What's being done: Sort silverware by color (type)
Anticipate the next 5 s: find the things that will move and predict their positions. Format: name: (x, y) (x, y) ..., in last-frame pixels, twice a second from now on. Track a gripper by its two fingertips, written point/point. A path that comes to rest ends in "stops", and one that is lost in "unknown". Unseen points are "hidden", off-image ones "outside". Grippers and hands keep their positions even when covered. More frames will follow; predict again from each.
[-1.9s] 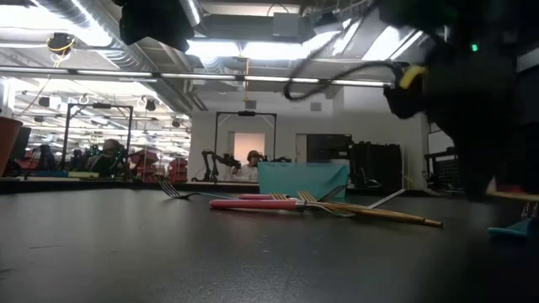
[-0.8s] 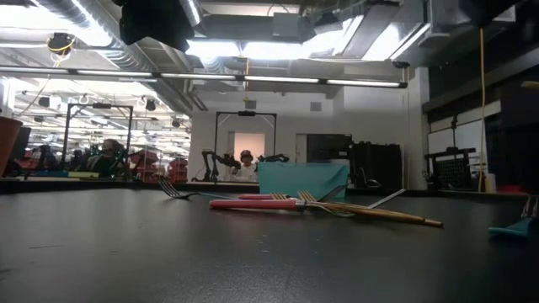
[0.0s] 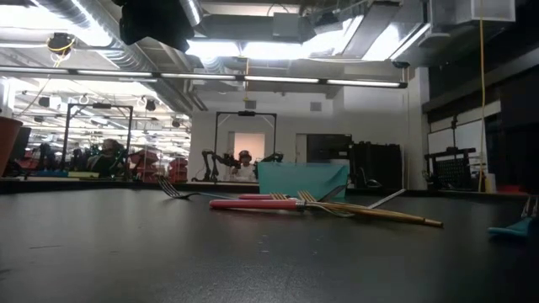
left gripper: (184, 51)/(189, 47) (184, 51)/(189, 47) (184, 51)/(189, 47) (184, 51)/(189, 47) (184, 51)/(189, 47) (184, 51)/(189, 47) (184, 51)/(189, 47) (185, 51)/(189, 47) (189, 55)/(193, 51) (200, 62)/(206, 56) (216, 71)/(222, 63)

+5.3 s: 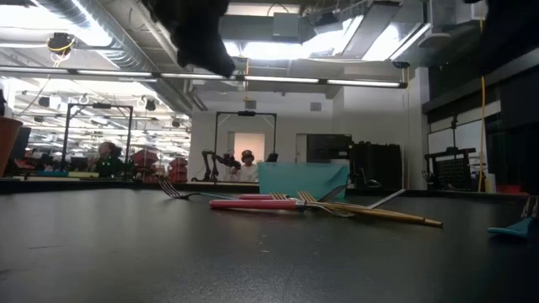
left gripper: (228, 77)/(233, 69) (229, 136)/(234, 131) (218, 183)/(223, 177) (206, 201)/(211, 196) (204, 200)/(208, 196) (202, 198)/(206, 195) (202, 196)/(207, 194) (199, 195)/(206, 194) (192, 196)/(199, 196) (193, 197)/(200, 196) (192, 190)/(205, 189)
right gripper: (473, 72)/(480, 76) (436, 74)/(442, 80) (426, 74)/(433, 81) (426, 74)/(433, 81) (426, 74)/(433, 81) (426, 74)/(433, 81) (425, 74)/(432, 81) stops

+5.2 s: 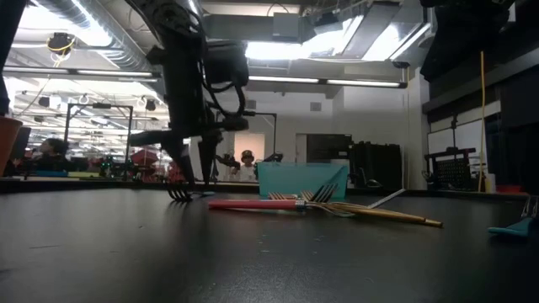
fork with thin blue handle: (189, 194) (189, 194) (189, 194) (189, 194) (189, 194) (189, 194) (189, 194) (189, 194) (195, 194) (197, 194) (239, 157)
left gripper: (192, 188)/(206, 186) (207, 163)/(214, 161) (208, 163)/(214, 160) (198, 164)/(210, 161) (189, 175)/(203, 173) (185, 188)/(200, 186) (185, 196)/(201, 193) (184, 199)/(200, 196) (188, 199)/(196, 197) (191, 199)/(196, 198) (234, 160)/(239, 159)

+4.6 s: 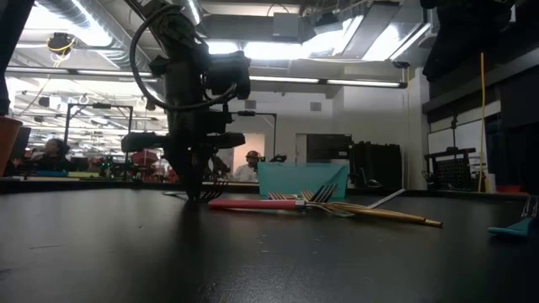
fork with thin blue handle: (197, 194) (249, 147) (271, 144) (285, 150) (299, 157) (299, 157) (299, 157) hidden hidden hidden hidden
left gripper: (191, 199)/(196, 198) (245, 150)/(250, 149) (268, 147)/(273, 144) (284, 154)/(288, 151) (299, 162)/(303, 157) (299, 162)/(304, 157) (300, 162)/(304, 157) (301, 162)/(304, 156) (301, 162)/(305, 155) (302, 162)/(305, 154) (322, 134)/(325, 126)

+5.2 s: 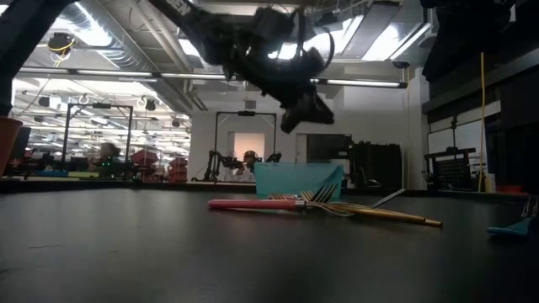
fork with teal-blue handle: (520, 225) (520, 225) (520, 225) (520, 225) (520, 225) (520, 225) (514, 224) (509, 222) (500, 221) (480, 176) (401, 110)
gold fork: (370, 212) (370, 212) (370, 212) (370, 212) (370, 212) (370, 212) (370, 212) (370, 212) (357, 210) stops
left gripper: (330, 123)/(333, 115) (311, 63)/(316, 57) (265, 36)/(269, 30) (236, 48)/(240, 43) (237, 69)/(241, 63) (238, 89)/(243, 84) stops
right gripper: (423, 72)/(430, 79) (423, 77)/(430, 84) (426, 97)/(434, 102) (444, 132)/(457, 135) (477, 174)/(496, 179) (510, 215)/(536, 222) (513, 220)/(532, 226) (515, 225)/(528, 230) (515, 224)/(526, 228) (501, 182)/(511, 185) (416, 117)/(424, 119)

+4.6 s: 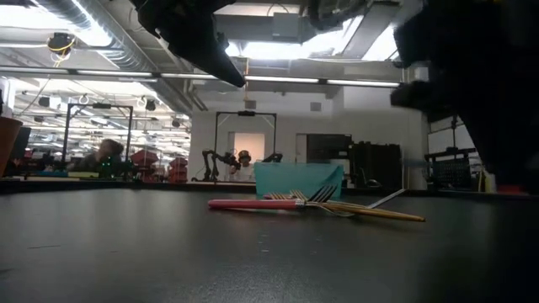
fork with teal-blue handle: (476, 167) (383, 96) (315, 76) (286, 112) hidden hidden hidden hidden hidden hidden hidden
right gripper: (499, 173)/(508, 177) (396, 103)/(403, 105) (317, 81)/(322, 82) (286, 116)/(290, 117) (290, 154)/(294, 155) (300, 172)/(304, 173) (301, 173)/(305, 173) (299, 173)/(305, 174) (299, 170)/(305, 172) (307, 138)/(313, 141) (318, 104)/(323, 107)

